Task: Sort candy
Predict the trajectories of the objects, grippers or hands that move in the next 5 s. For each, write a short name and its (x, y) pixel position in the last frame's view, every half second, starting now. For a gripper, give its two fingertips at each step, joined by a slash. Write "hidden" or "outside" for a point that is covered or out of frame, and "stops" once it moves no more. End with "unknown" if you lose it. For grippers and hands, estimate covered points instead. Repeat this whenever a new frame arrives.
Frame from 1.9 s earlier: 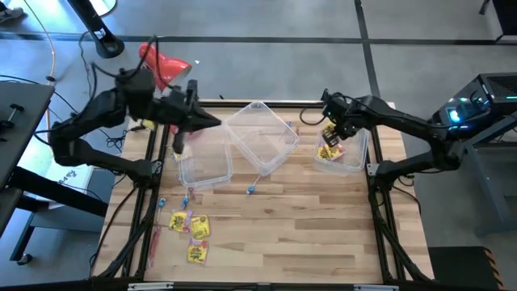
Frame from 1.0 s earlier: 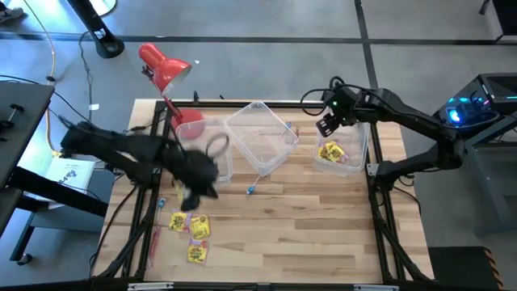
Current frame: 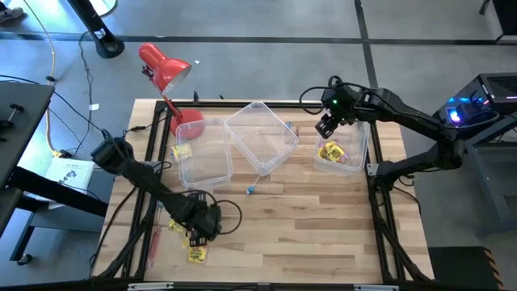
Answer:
yellow candy packet: hidden hidden (229, 200) (262, 171) (306, 144) (329, 145) (334, 150) stops
clear plastic container: (204, 154) (204, 154) (204, 154) (204, 154) (204, 154) (204, 154) (204, 154) (204, 153) (204, 149) (206, 145) (209, 143)
clear plastic container: (261, 137) (261, 137) (261, 137) (261, 137) (261, 137) (261, 137) (261, 137) (261, 137) (263, 137) (268, 137) (272, 135)
robot's left gripper: (203, 214)/(203, 229) (202, 217)/(204, 228) (213, 214)/(214, 214) (265, 159)/(265, 159) (311, 136)/(311, 136) (331, 134)/(332, 138) (317, 132)/(319, 143) (241, 184)/(240, 192) (190, 211)/(190, 218) (186, 218)/(186, 225) (182, 213)/(183, 220)
robot's right gripper: (322, 120)/(329, 114) (322, 120)/(329, 114) (321, 121)/(328, 114) (308, 106)/(315, 100) (305, 93)/(311, 87) (304, 88)/(310, 82) (304, 89)/(310, 82) (305, 99)/(312, 92) stops

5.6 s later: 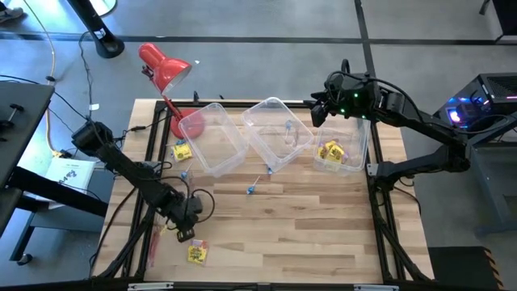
yellow candy packet: hidden (237, 194) (305, 154) (322, 151) (332, 149) stops
yellow candy packet: (197, 251) (197, 251) (197, 251) (197, 251) (197, 251) (197, 251) (197, 251) (198, 251) (197, 251) (224, 210) (248, 163)
robot's left gripper: (190, 225)/(190, 225) (241, 189)/(241, 189) (305, 150)/(305, 150) (333, 137)/(333, 140) (309, 147)/(310, 156) (240, 197)/(237, 208) (195, 225)/(193, 235) (193, 234)/(190, 245) (190, 243)/(190, 244) (215, 208)/(215, 208) (251, 149)/(251, 149)
robot's right gripper: (303, 102)/(310, 96) (299, 121)/(302, 114) (313, 101)/(316, 94) (315, 98)/(319, 90) (315, 99)/(320, 92) (314, 104)/(319, 97) (308, 106)/(313, 99) (306, 110)/(311, 103) (306, 111)/(312, 104) (305, 116)/(309, 109) (278, 141)/(282, 134)

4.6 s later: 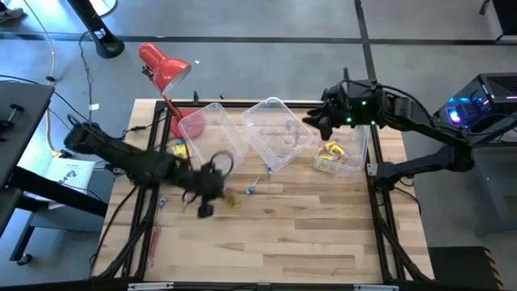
yellow candy packet: (231, 200) (253, 154) (258, 138) (259, 135) (276, 126) (309, 137) (333, 155) stops
robot's left gripper: (225, 195)/(225, 195) (253, 145)/(253, 145) (250, 138)/(250, 138) (254, 134)/(254, 134) (255, 138)/(256, 140) (231, 137)/(234, 143) (226, 147)/(228, 153) (211, 152)/(215, 157) (176, 162)/(180, 166) (177, 162)/(183, 168) (173, 156)/(179, 164)
robot's right gripper: (302, 121)/(306, 115) (273, 140)/(277, 133) (263, 144)/(269, 136) (259, 137)/(266, 130) (274, 126)/(275, 126) (339, 125)/(339, 124) (334, 139)/(339, 137) (330, 139)/(342, 135) (322, 137)/(335, 133) stops

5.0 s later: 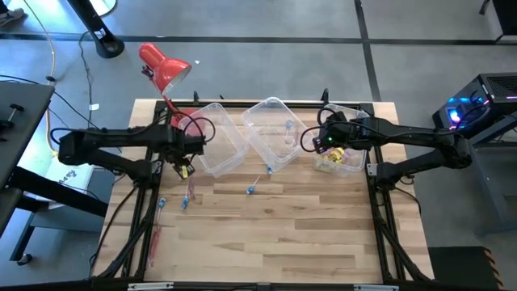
yellow candy packet: hidden hidden hidden (184, 153) (183, 153) (183, 153) hidden hidden hidden (194, 146) (199, 142)
clear plastic container: (213, 140) (210, 141) (215, 141) (215, 141) (216, 141) (232, 140) (238, 143) stops
clear plastic container: (277, 133) (277, 133) (277, 133) (277, 133) (277, 133) (282, 124) (285, 121) stops
robot's left gripper: (173, 156)/(179, 164) (174, 160)/(180, 167) (187, 145)/(193, 153) (185, 137)/(191, 143) (185, 136)/(191, 141) (188, 141)/(192, 146) (191, 149)/(196, 155) (167, 152)/(174, 159) (175, 144)/(180, 153) (179, 144)/(183, 152) (179, 143)/(183, 151)
robot's right gripper: (321, 137)/(333, 133) (317, 139)/(328, 134) (270, 141)/(276, 136) (236, 149)/(237, 148) (237, 138)/(237, 138) (260, 144)/(260, 144) (267, 133)/(267, 133) (277, 115)/(277, 115) stops

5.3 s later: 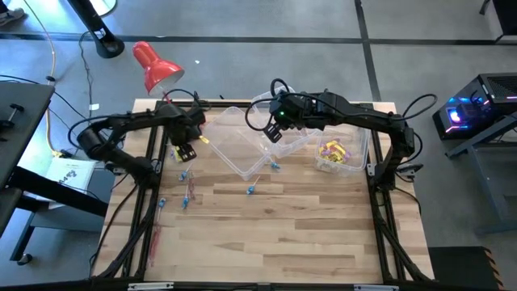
yellow candy packet: (202, 139) (204, 139) (199, 135) hidden hidden hidden (225, 196) (234, 176) (246, 152) (258, 128) (257, 127)
red desk lamp: (168, 90) (168, 90) (168, 90) (164, 95) (161, 100) stops
robot's left gripper: (179, 146)/(183, 154) (181, 148)/(184, 154) (180, 146)/(180, 147) (182, 143)/(182, 143) (184, 157)/(184, 157) (185, 181)/(185, 181) (214, 200)/(214, 200) (249, 166)/(249, 166) (258, 141)/(258, 141) (257, 129)/(257, 129) (257, 128)/(257, 128)
robot's right gripper: (276, 117)/(276, 117) (276, 117)/(276, 117) (276, 117)/(276, 117) (281, 117)/(281, 117) (281, 118)/(281, 118) (282, 118)/(282, 118) (280, 124)/(280, 124) (274, 147)/(274, 147) (269, 154)/(272, 141) (259, 147)/(264, 130) (259, 130)/(262, 124)

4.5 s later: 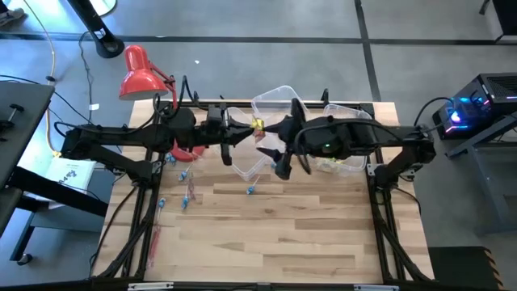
yellow candy packet: (258, 128) (257, 127) (256, 124) hidden (336, 157) (336, 154) (336, 151) (335, 150) stops
robot's left gripper: (257, 129)/(257, 129) (257, 128)/(257, 128) (257, 127)/(257, 128) (243, 137)/(244, 146) (246, 170)/(245, 177) (239, 168)/(237, 175) (231, 183)/(230, 189) (193, 209)/(196, 213) (180, 200)/(185, 204) (186, 200)/(191, 202) (189, 199)/(194, 201)
robot's right gripper: (259, 147)/(264, 130) (259, 130)/(262, 124) (260, 123)/(260, 123) (303, 113)/(303, 113) (340, 136)/(340, 136) (343, 138)/(347, 137) (326, 125)/(338, 121) (314, 118)/(325, 114) (309, 124)/(319, 119) stops

